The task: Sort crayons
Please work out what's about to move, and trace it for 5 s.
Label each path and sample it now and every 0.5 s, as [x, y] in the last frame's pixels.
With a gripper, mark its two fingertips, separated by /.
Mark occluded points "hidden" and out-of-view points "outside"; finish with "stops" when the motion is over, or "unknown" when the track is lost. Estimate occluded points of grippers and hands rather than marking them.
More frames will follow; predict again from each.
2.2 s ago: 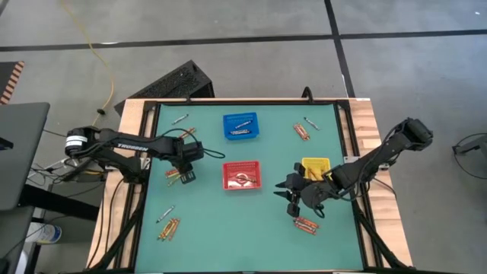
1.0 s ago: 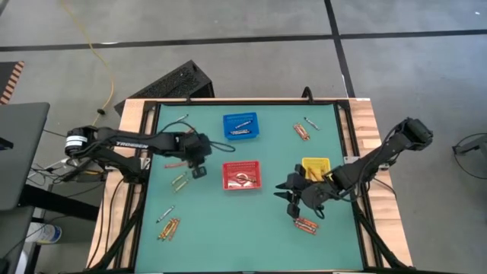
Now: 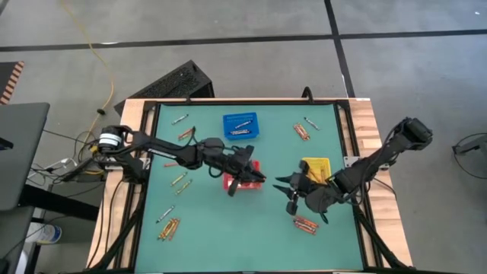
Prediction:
orange crayon: [259, 180] [261, 181] [262, 180] [262, 179] [262, 179] [262, 180] [269, 181] [300, 177] [315, 176] [316, 175] [320, 174]
robot's left gripper: [265, 180]/[265, 181] [266, 180]/[265, 180] [267, 177]/[266, 178] [266, 178]/[266, 179] [266, 176]/[266, 177] [266, 177]/[266, 177] [260, 169]/[259, 174] [251, 162]/[251, 169] [250, 156]/[251, 163] [253, 149]/[254, 155] [249, 148]/[250, 155]
robot's right gripper: [274, 185]/[276, 179] [268, 184]/[269, 178] [259, 187]/[259, 181] [258, 188]/[259, 181] [258, 184]/[258, 179] [258, 181]/[258, 181] [266, 182]/[266, 181] [296, 176]/[296, 176] [313, 176]/[313, 176] [318, 175]/[318, 175] [320, 175]/[320, 175]

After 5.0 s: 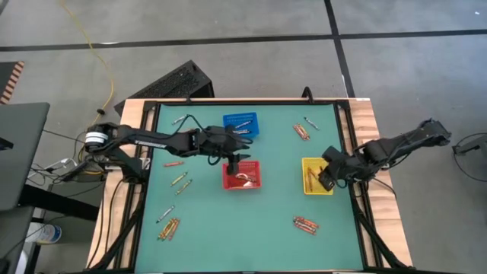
robot's left gripper: [249, 148]/[250, 155] [240, 149]/[240, 157] [239, 152]/[240, 159] [239, 154]/[240, 161] [251, 159]/[251, 166] [260, 147]/[261, 153] [238, 143]/[240, 149] [213, 131]/[216, 136] [198, 123]/[201, 127] [192, 127]/[196, 130] [191, 129]/[195, 133]
robot's right gripper: [320, 175]/[320, 175] [322, 171]/[322, 171] [321, 171]/[321, 171] [317, 171]/[320, 170] [310, 153]/[314, 149] [301, 152]/[304, 148] [284, 148]/[287, 143] [276, 152]/[278, 147] [274, 156]/[276, 152] [273, 160]/[276, 155] [274, 160]/[276, 155]

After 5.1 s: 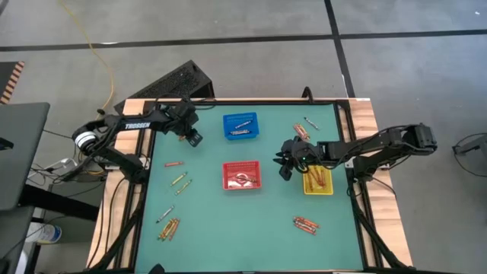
orange crayon: [186, 133] [186, 134] hidden [189, 137] [189, 137] [189, 137] [190, 138] [190, 141] [195, 141] [221, 140] [247, 158]
yellow-green crayon: [188, 135] [188, 136] [189, 137] [191, 138] [192, 139] [192, 139] [193, 140] [195, 145] [199, 152] [202, 155] [202, 155]
robot's left gripper: [192, 130]/[196, 134] [191, 132]/[195, 136] [191, 137]/[193, 139] [197, 132]/[199, 134] [199, 132]/[199, 132] [199, 132]/[199, 132] [193, 141]/[193, 141] [189, 143]/[191, 146] [194, 139]/[194, 139] [231, 138]/[231, 138] [252, 161]/[252, 161]
robot's right gripper: [274, 160]/[276, 155] [274, 161]/[276, 156] [274, 162]/[276, 157] [274, 166]/[276, 161] [274, 166]/[276, 161] [274, 166]/[276, 161] [274, 166]/[276, 161] [274, 166]/[276, 161] [274, 169]/[276, 164] [268, 174]/[270, 169] [256, 173]/[256, 166]

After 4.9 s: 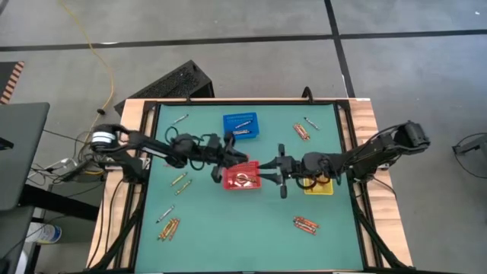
orange crayon: [245, 158] [255, 158] [259, 159] [297, 172] [315, 175] stops
orange crayon: [304, 223] [304, 223] [304, 223] [304, 223] [304, 223] [304, 223] [304, 223] [304, 223] [304, 223] [304, 224] [305, 235]
robot's left gripper: [248, 159]/[248, 159] [258, 160]/[258, 160] [259, 156]/[259, 158] [248, 149]/[248, 157] [244, 151]/[245, 159] [237, 153]/[238, 160] stops
robot's right gripper: [257, 174]/[257, 168] [254, 165]/[254, 156] [254, 160]/[254, 160] [292, 177]/[292, 177] [319, 175]/[320, 175] [316, 179]/[319, 176] [313, 226]/[313, 222] [321, 230]/[322, 226] [318, 228]/[319, 224] stops

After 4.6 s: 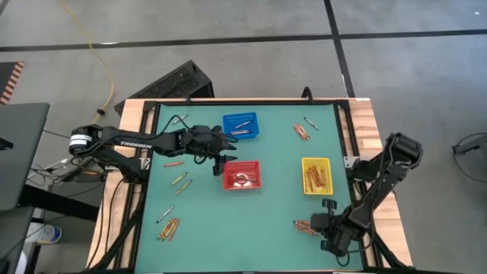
orange crayon: [309, 224] [309, 221] [304, 211] [304, 200] [307, 191] [315, 179] stops
orange crayon: [304, 225] [305, 237] [315, 254] [320, 261] [319, 259] [313, 252] [309, 248] stops
robot's left gripper: [237, 150]/[238, 158] [237, 152]/[238, 160] [232, 170]/[232, 179] [229, 177]/[229, 185] [232, 175]/[231, 184] [232, 165]/[233, 173] [225, 158]/[227, 165] [193, 172]/[198, 178] [188, 181]/[192, 187] [185, 182]/[187, 186] [197, 177]/[198, 178]
robot's right gripper: [317, 228]/[317, 225] [317, 223]/[317, 223] [311, 215]/[311, 215] [314, 203]/[314, 203] [315, 195]/[315, 195] [323, 180]/[324, 179] [321, 180]/[324, 176] [314, 176]/[316, 171] [315, 177]/[317, 172] [317, 182]/[318, 176] [314, 183]/[316, 178]

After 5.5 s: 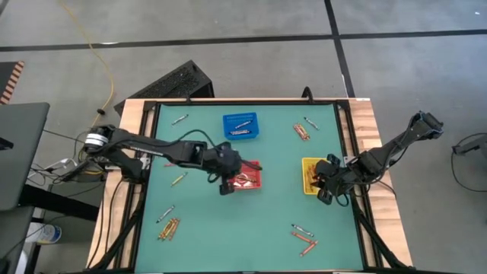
grey crayon: [312, 123] [312, 123] [312, 123] [312, 123] [312, 123] [312, 123] [303, 122] [279, 117] [256, 121] [238, 126] [240, 128]
robot's left gripper: [241, 172]/[241, 173] [251, 177]/[251, 177] [251, 171]/[250, 177] [238, 153]/[239, 161] [221, 147]/[222, 154] [215, 147]/[217, 154] [213, 150]/[214, 157] [210, 143]/[211, 151] [207, 134]/[208, 141] [207, 138]/[208, 145] [207, 138]/[208, 145]
robot's right gripper: [311, 184]/[313, 179] [310, 185]/[312, 180] [310, 185]/[312, 180] [301, 160]/[304, 155] [310, 126]/[314, 123] [309, 123]/[312, 119] [306, 125]/[306, 124] [280, 109]/[280, 109] [238, 124]/[238, 124] [237, 125]/[237, 125] [241, 127]/[241, 124]

